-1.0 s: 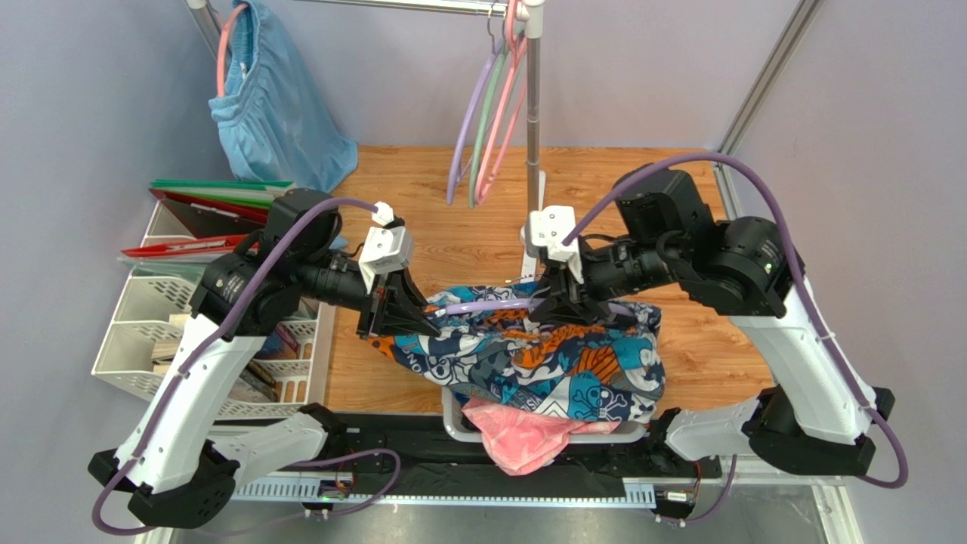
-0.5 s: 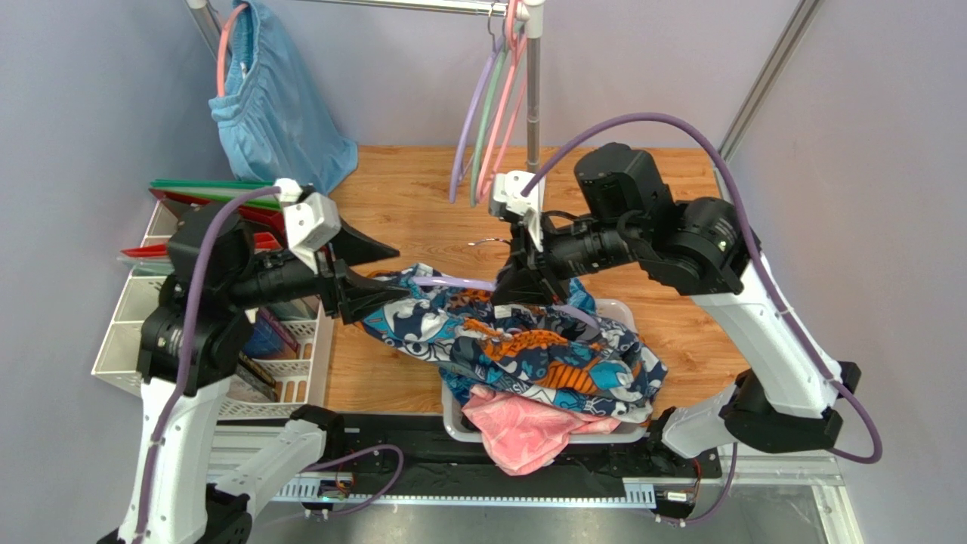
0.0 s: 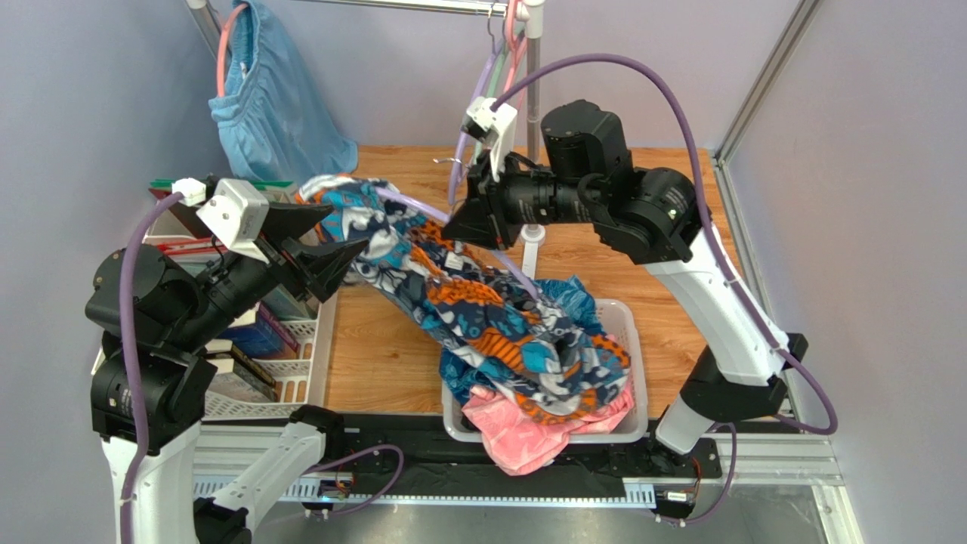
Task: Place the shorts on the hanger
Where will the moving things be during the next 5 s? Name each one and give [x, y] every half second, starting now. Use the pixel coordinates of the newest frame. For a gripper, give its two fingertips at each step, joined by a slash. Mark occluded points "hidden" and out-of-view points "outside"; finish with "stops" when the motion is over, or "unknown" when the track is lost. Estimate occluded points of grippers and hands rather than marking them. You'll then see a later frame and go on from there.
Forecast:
patterned blue and orange shorts: [473, 302] [431, 263] [424, 263] [421, 248] [411, 211] [389, 194] [375, 189] [369, 189] [355, 188] [345, 175] [344, 167]
lavender hanger: [459, 233] [415, 192] [391, 176] [384, 149] [357, 89] [346, 68] [330, 67] [316, 76] [306, 83] [299, 74] [293, 71]
robot's left gripper: [336, 205]/[368, 234] [379, 243]/[399, 259] [407, 243]/[417, 248] [420, 227]/[420, 227] [390, 136]/[390, 136] [366, 71]/[366, 71] [348, 72]/[348, 72] [333, 82]/[331, 73] [279, 78]/[300, 63] [326, 110]/[350, 110] [295, 117]/[332, 117]
robot's right gripper: [444, 229]/[446, 227] [397, 177]/[400, 176] [376, 176]/[379, 175] [374, 160]/[389, 159] [412, 125]/[466, 117] [457, 145]/[513, 125] [466, 162]/[520, 138] [473, 165]/[528, 140] [494, 171]/[549, 146] [497, 201]/[550, 171] [548, 221]/[598, 188]

